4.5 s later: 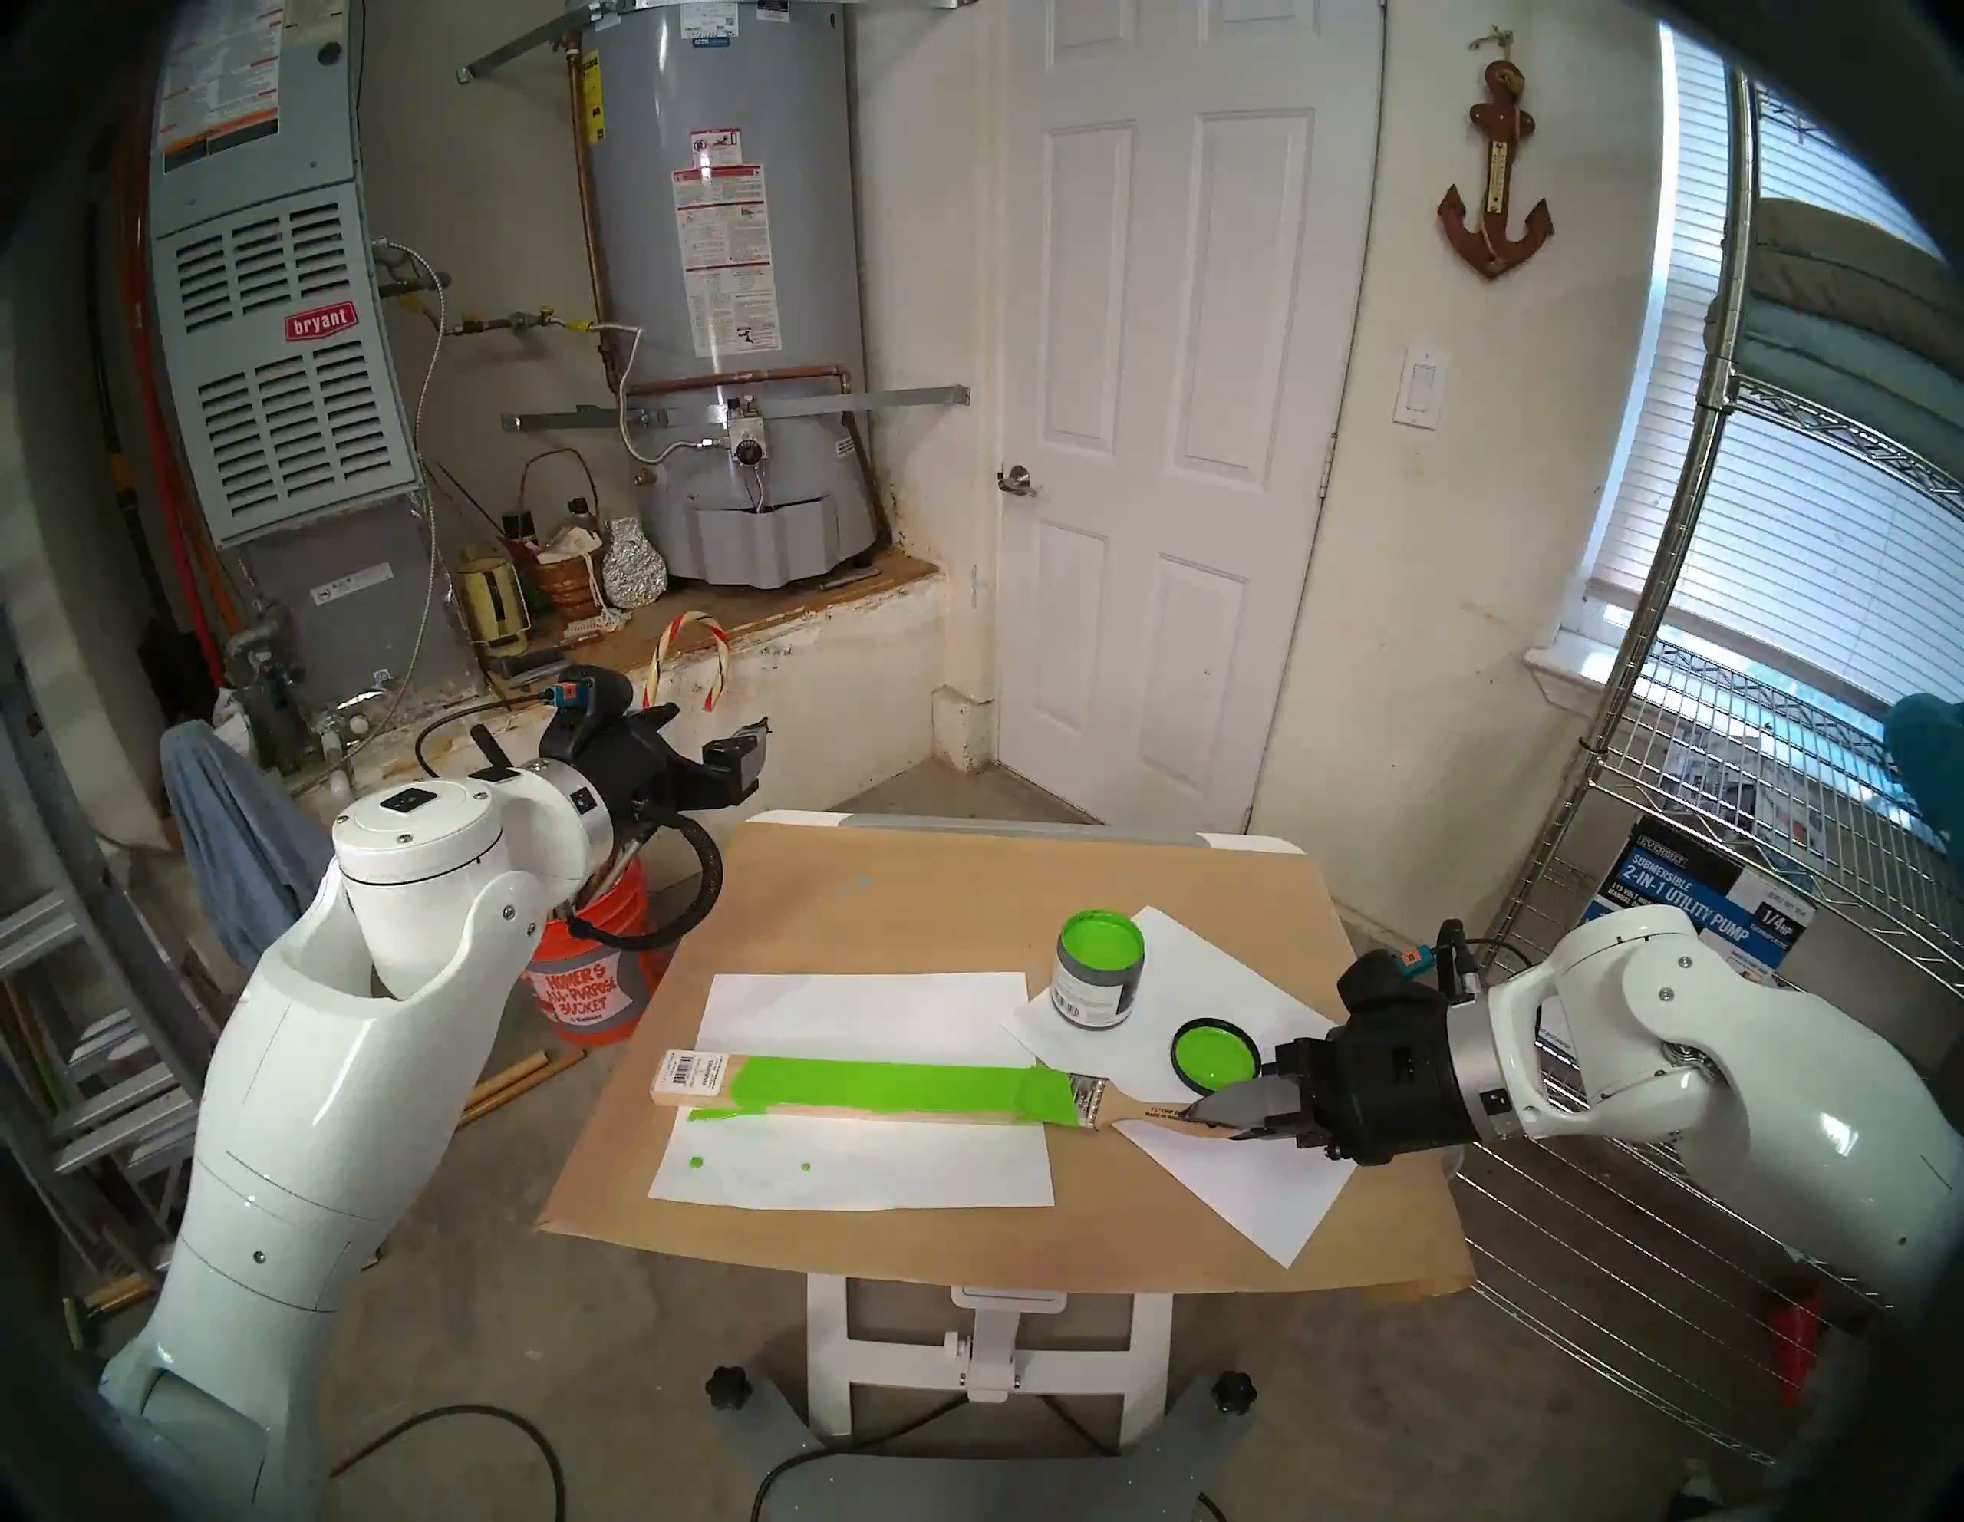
wooden-handled paintbrush: [1117, 1108] [1113, 1043] [1150, 995] [1248, 972] [1332, 965] [1349, 1021] [1305, 1076] [1295, 1069] stops
robot's right gripper: [1199, 1116]/[1196, 1115] [1196, 1076]/[1194, 1075] [1211, 971]/[1210, 969] [1321, 920]/[1320, 918] [1418, 973]/[1417, 971] [1438, 1035]/[1437, 1033] [1390, 1102]/[1389, 1100] [1371, 1097]/[1370, 1095] [1365, 1084]/[1364, 1082] stops

